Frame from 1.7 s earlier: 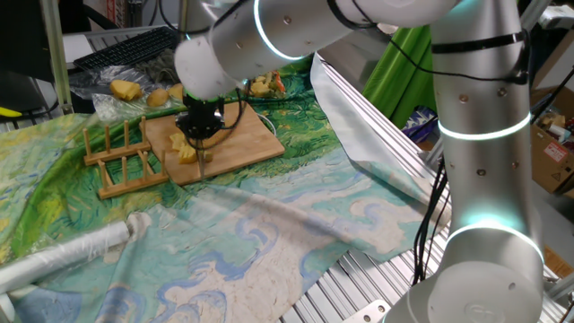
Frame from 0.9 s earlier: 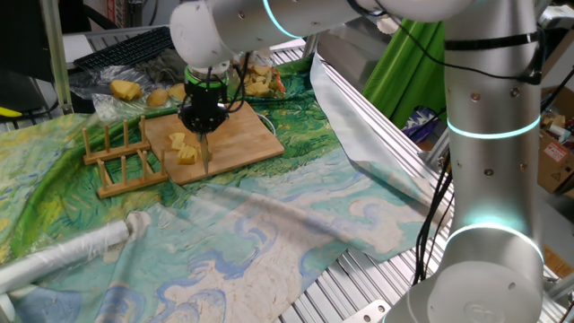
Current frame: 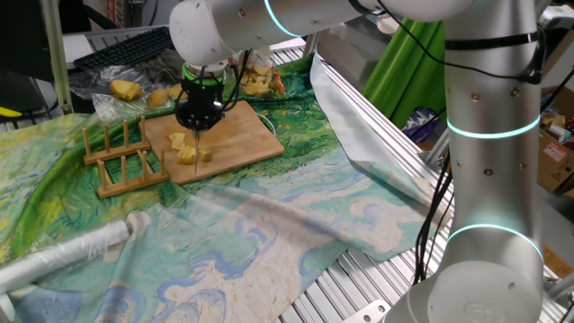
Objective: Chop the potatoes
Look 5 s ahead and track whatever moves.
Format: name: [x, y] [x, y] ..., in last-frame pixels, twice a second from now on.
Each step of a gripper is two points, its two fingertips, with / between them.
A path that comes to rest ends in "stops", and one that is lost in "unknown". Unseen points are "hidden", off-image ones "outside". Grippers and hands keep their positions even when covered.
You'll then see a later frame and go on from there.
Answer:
steel kitchen cleaver: [197, 142] [195, 142] [192, 144] [189, 147] [190, 147] [192, 144] [194, 145] [193, 150] [193, 148] [199, 140] [204, 132]

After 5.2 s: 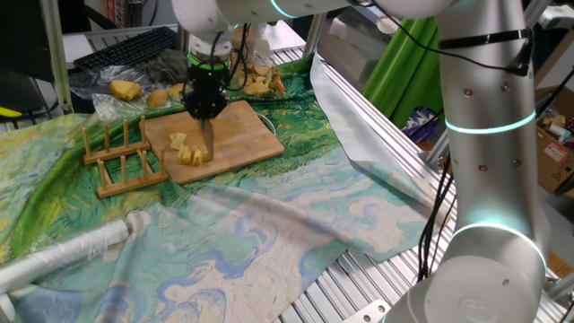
steel kitchen cleaver: [206, 129] [220, 129] [227, 133] [213, 128] [205, 127] [206, 132] [206, 136] stops
gripper: [202, 126]/[203, 126] [213, 126]/[214, 126] [217, 128]/[217, 128] [210, 125]/[210, 125] [197, 122]/[198, 121] [199, 126]/[199, 126] [200, 129]/[200, 129] stops

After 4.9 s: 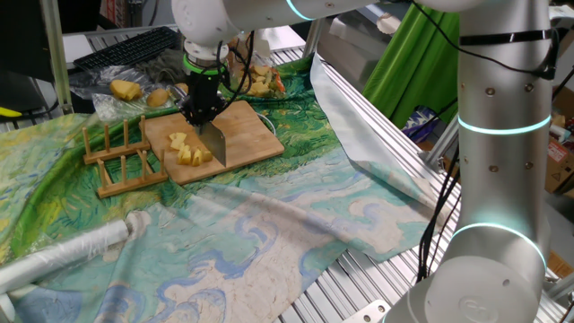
steel kitchen cleaver: [211, 136] [201, 134] [184, 135] [166, 138] [156, 140] [151, 142] [149, 143] [146, 145] stops
gripper: [198, 132]/[199, 132] [196, 132]/[196, 132] [181, 132]/[181, 131] [159, 135]/[160, 134] [145, 133]/[146, 133] [140, 133]/[141, 133] [141, 134]/[141, 134] [137, 139]/[138, 138] [137, 141]/[137, 141] stops

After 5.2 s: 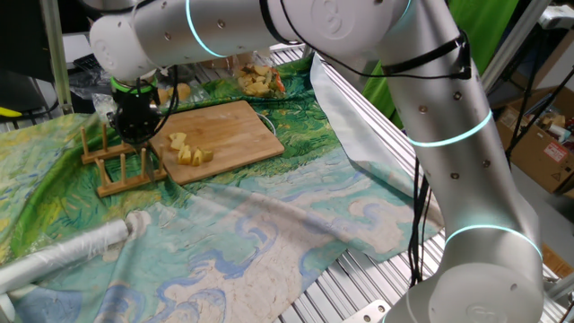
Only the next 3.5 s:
gripper: [136, 144]/[138, 143] [132, 144]/[147, 141] [139, 139]/[156, 137] [158, 129]/[175, 128] [181, 127]/[189, 126] [199, 132]/[206, 130] [205, 134]/[209, 133] [207, 133]/[207, 133]

